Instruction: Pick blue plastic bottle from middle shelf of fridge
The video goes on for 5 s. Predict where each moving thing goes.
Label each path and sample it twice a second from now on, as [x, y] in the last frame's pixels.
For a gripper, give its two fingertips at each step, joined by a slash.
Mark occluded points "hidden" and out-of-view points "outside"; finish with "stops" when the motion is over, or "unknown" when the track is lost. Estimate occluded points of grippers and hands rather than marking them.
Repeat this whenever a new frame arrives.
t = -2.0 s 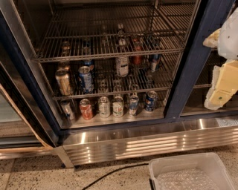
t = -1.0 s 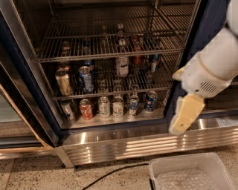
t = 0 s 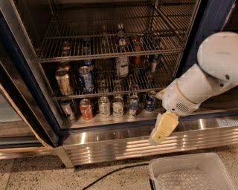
robot gripper: [152, 143]/[156, 96] [144, 136]/[153, 96] [139, 128]/[151, 91] [139, 120]/[157, 87] [139, 112]/[163, 82] [137, 105]/[166, 76] [131, 98]/[161, 68] [130, 96]/[160, 67] [126, 92]/[156, 63] [122, 88]/[152, 60] [114, 79]/[143, 53]

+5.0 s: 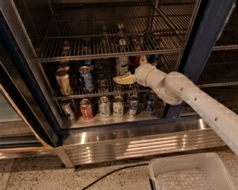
robot gripper: [114, 79]/[143, 53] [112, 78]/[141, 53] [110, 76]/[137, 50] [112, 73]/[137, 47] [111, 72]/[137, 46] [110, 71]/[135, 45] [109, 71]/[134, 45] [111, 64]/[127, 50] [113, 61]/[123, 52] [114, 61]/[123, 53] [115, 61]/[124, 53]

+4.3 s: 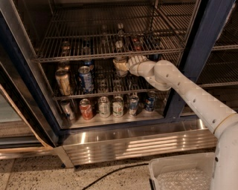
plastic bottle with white cap: [121, 60] [122, 60] [123, 60] [124, 61] [123, 62] [122, 63] [120, 63] [119, 64] [120, 65] stops
robot gripper: [113, 61]/[122, 53] [115, 61]/[124, 53] [116, 61]/[125, 53] [116, 61]/[126, 53] [116, 62]/[125, 54] [114, 63]/[124, 54] [113, 65]/[122, 55] [113, 67]/[122, 55] [114, 68]/[124, 56] [114, 68]/[124, 56] [115, 70]/[125, 57]

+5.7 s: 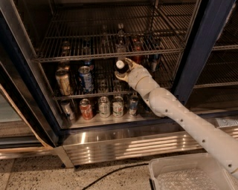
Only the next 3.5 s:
plastic bottle with white cap: [122, 69] [122, 68] [123, 66] [123, 67] [125, 72] [126, 76] [125, 79] [127, 82]
robot gripper: [115, 72]/[125, 59] [115, 71]/[127, 58] [114, 70]/[128, 58] [114, 71]/[129, 58] [115, 76]/[129, 62] [116, 80]/[129, 65] [115, 83]/[127, 67] [116, 86]/[129, 71]

